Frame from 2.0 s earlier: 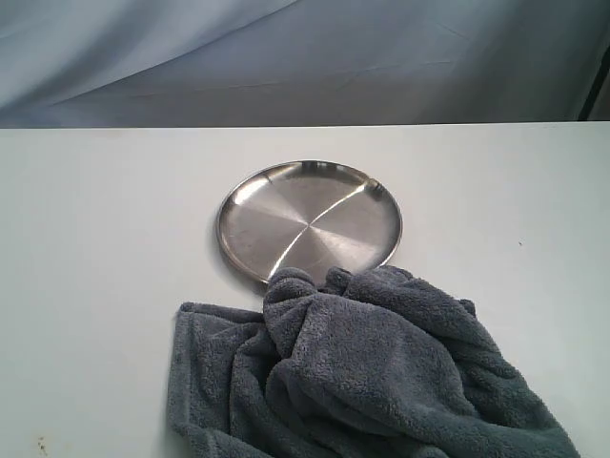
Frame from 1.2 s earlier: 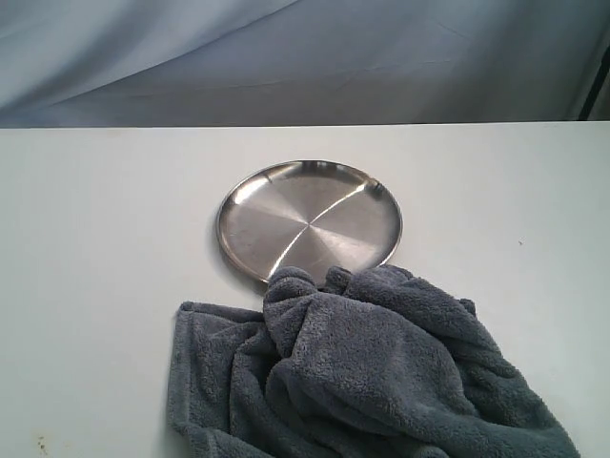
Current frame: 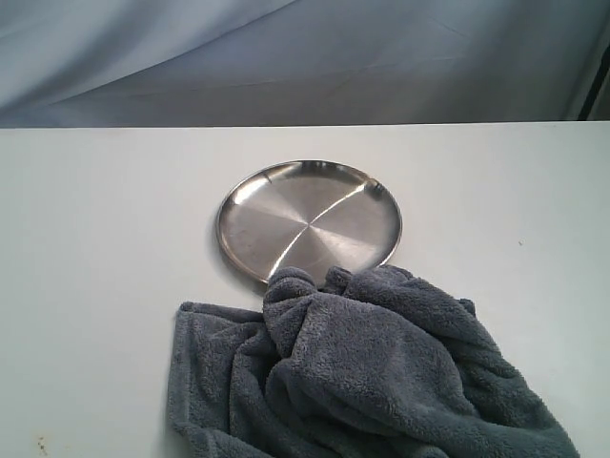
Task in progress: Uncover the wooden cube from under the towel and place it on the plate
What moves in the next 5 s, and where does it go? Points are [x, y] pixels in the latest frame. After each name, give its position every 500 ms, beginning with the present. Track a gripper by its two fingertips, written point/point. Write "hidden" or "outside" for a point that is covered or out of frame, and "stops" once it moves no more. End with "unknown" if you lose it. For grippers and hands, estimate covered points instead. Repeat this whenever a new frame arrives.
robot's left gripper: outside outside outside [47, 363]/[47, 364] [213, 450]/[213, 450] outside [409, 391]/[409, 391] [282, 251]/[282, 251] [297, 436]/[297, 436] [415, 408]/[415, 408] [297, 268]/[297, 268]

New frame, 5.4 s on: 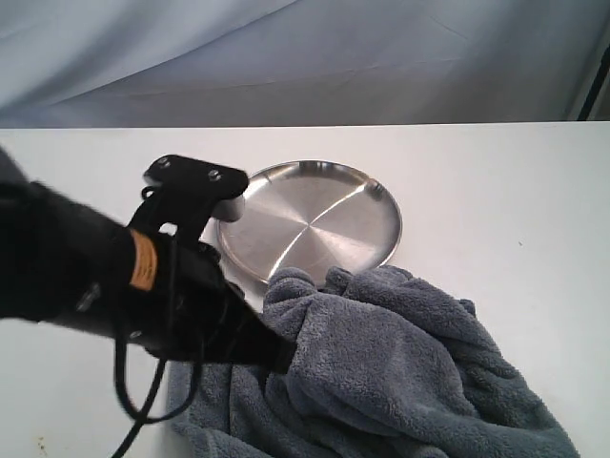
grey towel: [358, 372] [358, 372] [358, 372] [358, 372] [358, 372] [361, 372] [379, 372] [403, 316] [463, 294] [493, 319] [493, 349]
robot's left gripper: [252, 339]/[252, 339] outside outside outside outside outside [335, 375]/[340, 380] [346, 167]/[351, 172] [470, 88]/[476, 92] [561, 181]/[568, 185] [536, 286]/[541, 290]

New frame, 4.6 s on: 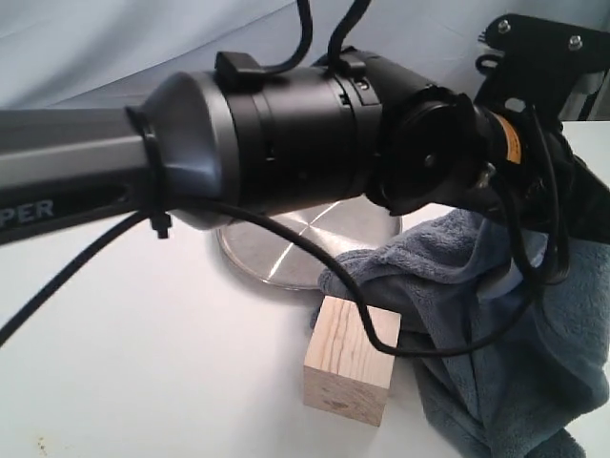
grey towel: [498, 326] [492, 355] [496, 349] [496, 347] [496, 344] [497, 341] [518, 322] [548, 300] [536, 319] stops
robot's left gripper: [570, 200]/[577, 203] [525, 300]/[533, 306] [475, 276]/[572, 341] [391, 225]/[495, 277] [361, 262]/[454, 301] [384, 281]/[451, 311] [485, 296]/[501, 299] [568, 230]/[586, 232] [500, 300]/[554, 324] [490, 277]/[564, 315] [456, 241]/[508, 275]

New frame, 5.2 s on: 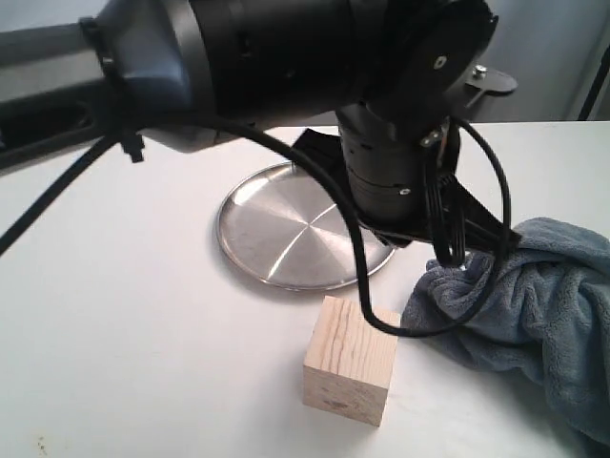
wooden cube: [352, 360] [352, 360] [350, 360] [342, 363] [339, 364] [340, 364] [346, 363] [347, 352] [333, 295] [315, 231] [304, 209]
robot's left gripper: [402, 245]/[405, 247] [359, 241]/[411, 259] [331, 279]/[433, 318] [290, 338]/[387, 380] [298, 364]/[394, 402] [305, 369]/[401, 406] [320, 366]/[399, 396] [314, 353]/[390, 385] [307, 313]/[385, 337] [282, 207]/[352, 213] [285, 205]/[344, 216]

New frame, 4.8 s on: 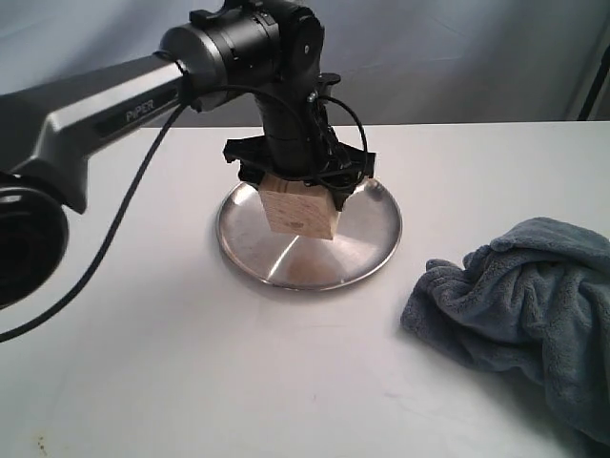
wooden cube: [303, 198] [305, 225] [301, 222] [313, 199] [324, 198] [325, 206] stops
robot's left gripper: [280, 200]/[344, 208] [282, 224]/[339, 236] [278, 220]/[335, 233] [299, 195]/[359, 203] [301, 201]/[359, 210] [295, 203]/[365, 216] [297, 162]/[370, 176] [308, 101]/[326, 105] [225, 149]/[228, 150] [129, 170]/[130, 170] outside

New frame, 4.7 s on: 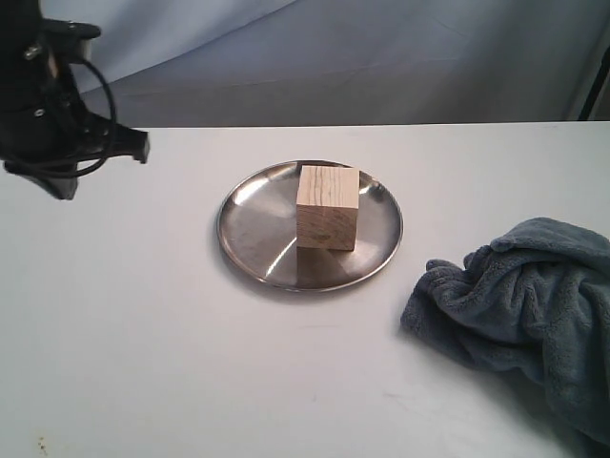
robot's left gripper: [76, 189]/[76, 189] outside outside outside outside outside outside outside outside outside outside

